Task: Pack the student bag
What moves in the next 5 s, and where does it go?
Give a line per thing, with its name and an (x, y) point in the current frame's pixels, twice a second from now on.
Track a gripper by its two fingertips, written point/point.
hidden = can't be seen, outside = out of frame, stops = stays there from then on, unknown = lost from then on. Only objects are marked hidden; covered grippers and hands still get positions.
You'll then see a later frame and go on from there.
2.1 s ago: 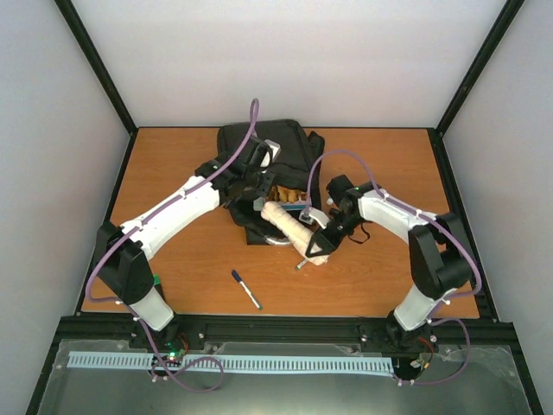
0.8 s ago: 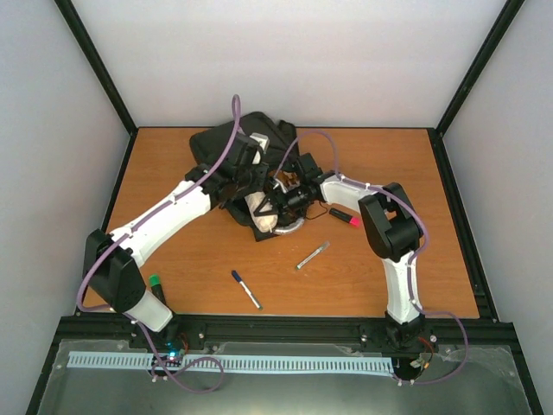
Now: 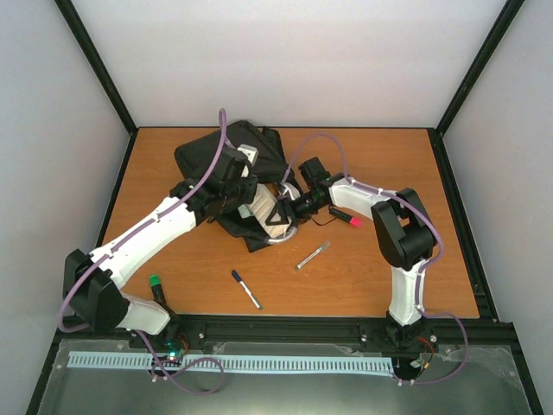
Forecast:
black backpack: (239, 180) (239, 180) (233, 179) (230, 181) (232, 183) (232, 183) (241, 183) (247, 183) (251, 182) (255, 182) (256, 182)
beige quilted pencil case: (266, 209) (267, 212) (251, 215) (255, 214) (264, 215) (264, 216) (267, 217) (270, 216) (271, 214) (273, 213) (271, 207)
blue-edged picture book: (257, 190) (257, 190) (250, 190) (250, 192) (253, 195) (253, 195) (260, 196) (264, 195) (266, 194) stops
robot's left gripper: (249, 178)/(249, 178) (247, 178)/(247, 178) (243, 181)/(243, 181) (242, 186)/(242, 186) (239, 188)/(239, 188) (239, 190)/(239, 190) (243, 188)/(243, 188) (254, 183)/(254, 183) (255, 177)/(255, 177) (256, 172)/(256, 172) (256, 170)/(256, 170)
robot's right gripper: (267, 223)/(278, 223) (265, 227)/(270, 227) (247, 225)/(254, 228) (260, 218)/(272, 219) (287, 201)/(301, 201) (286, 196)/(295, 195) (295, 200)/(296, 200) (310, 205)/(317, 204) (304, 238)/(311, 221) (294, 239)/(297, 216) (282, 233)/(283, 222)

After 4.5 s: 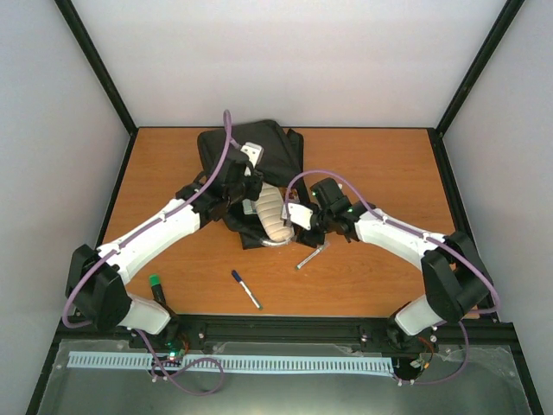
beige quilted pencil case: (273, 213) (271, 206) (270, 200) (268, 194) (268, 190) (269, 187) hidden hidden hidden hidden hidden
robot's left gripper: (256, 172)/(256, 172) (256, 170)/(256, 170) (257, 169)/(257, 169) (259, 170)/(259, 170) (260, 170)/(260, 170) (264, 189)/(264, 189) (274, 210)/(274, 210) (261, 209)/(280, 217) (208, 226)/(235, 222) (222, 229)/(243, 223) (252, 230)/(271, 229)
robot's right gripper: (293, 239)/(296, 217) (282, 231)/(282, 222) (276, 217)/(276, 215) (273, 203)/(273, 201) (274, 205)/(277, 191) (288, 247)/(289, 228) (314, 231)/(318, 214) (316, 217)/(323, 203) (301, 207)/(308, 195) (301, 206)/(312, 198) (315, 195)/(327, 187)

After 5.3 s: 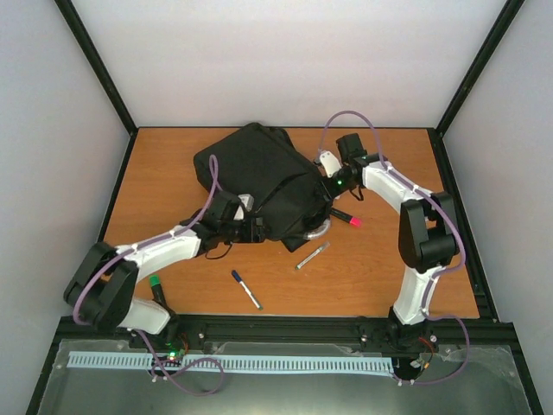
robot's left gripper: (250, 231)/(271, 230) (206, 229)/(233, 225) (219, 230)/(240, 230) (226, 231)/(242, 232) (232, 227)/(245, 230) (238, 222)/(249, 226) (242, 224)/(246, 225) (240, 226)/(241, 226) (255, 235)/(256, 235) (273, 241)/(281, 244) (254, 223)/(274, 228)
robot's right gripper: (314, 194)/(327, 186) (295, 192)/(304, 182) (294, 199)/(303, 191) (294, 200)/(303, 192) (294, 200)/(302, 192) (294, 200)/(302, 192) (293, 200)/(302, 192) (293, 200)/(302, 192) (294, 199)/(302, 192) (294, 197)/(303, 190) (302, 200)/(312, 190)

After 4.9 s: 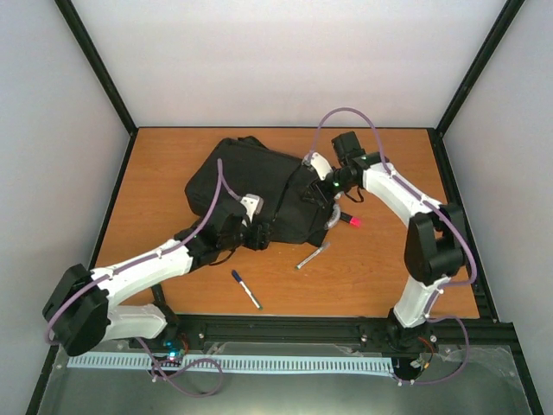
black backpack: (261, 191) (259, 191) (257, 186) (254, 175) stops
robot's left gripper: (256, 223)/(275, 229) (242, 227)/(260, 224) (241, 228)/(261, 223) (237, 231)/(257, 226) (233, 230)/(253, 224) (231, 233)/(251, 226) (228, 234)/(248, 227) (232, 233)/(252, 223) (251, 227)/(266, 214) (262, 217)/(266, 212) (261, 215)/(261, 214)
robot's right gripper: (301, 199)/(311, 190) (294, 257)/(299, 242) (292, 248)/(298, 234) (283, 232)/(291, 219) (276, 237)/(285, 230) (273, 225)/(281, 220) (274, 223)/(277, 221) (274, 226)/(275, 226) (273, 228)/(274, 228) (273, 229)/(273, 229) (280, 229)/(281, 228)

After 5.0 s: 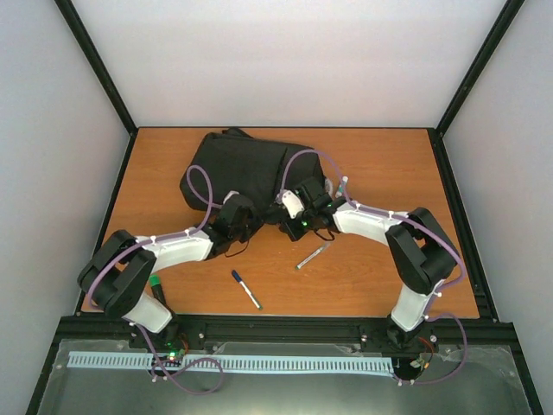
robot's left gripper: (260, 215)/(261, 215) (251, 218)/(252, 218) (238, 220)/(240, 218) (213, 202)/(229, 189) (228, 220)/(241, 208) (249, 227)/(256, 220) (250, 220)/(250, 219) (246, 220)/(246, 220) (232, 219)/(233, 219) (212, 208)/(224, 197) (227, 223)/(241, 209)
robot's right gripper: (282, 229)/(282, 228) (297, 225)/(297, 225) (306, 225)/(306, 225) (281, 236)/(281, 236) (277, 237)/(277, 236) (273, 238)/(273, 237) (277, 238)/(278, 238) (296, 230)/(296, 230) (303, 230)/(303, 230) (281, 227)/(282, 227) (277, 230)/(277, 230)

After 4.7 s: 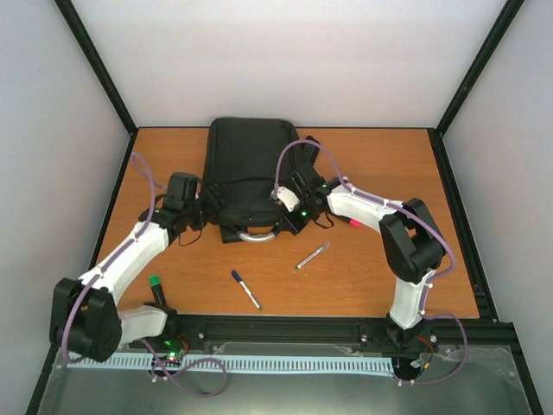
robot's left gripper: (213, 212)/(226, 199) (232, 225)/(246, 211) (243, 215)/(249, 210) (241, 210)/(242, 210) (238, 216)/(238, 215) (237, 216)/(237, 216) (237, 217)/(238, 217) (237, 217)/(238, 217) (237, 218)/(238, 218) (238, 221)/(239, 221) (258, 235)/(268, 230)
robot's right gripper: (279, 228)/(279, 228) (276, 231)/(276, 230) (276, 231)/(276, 230) (283, 231)/(283, 230) (296, 227)/(296, 227) (304, 213)/(305, 213) (305, 203)/(306, 203) (306, 199)/(307, 198) (298, 185)/(319, 169) (315, 187)/(338, 172) (321, 184)/(342, 169)

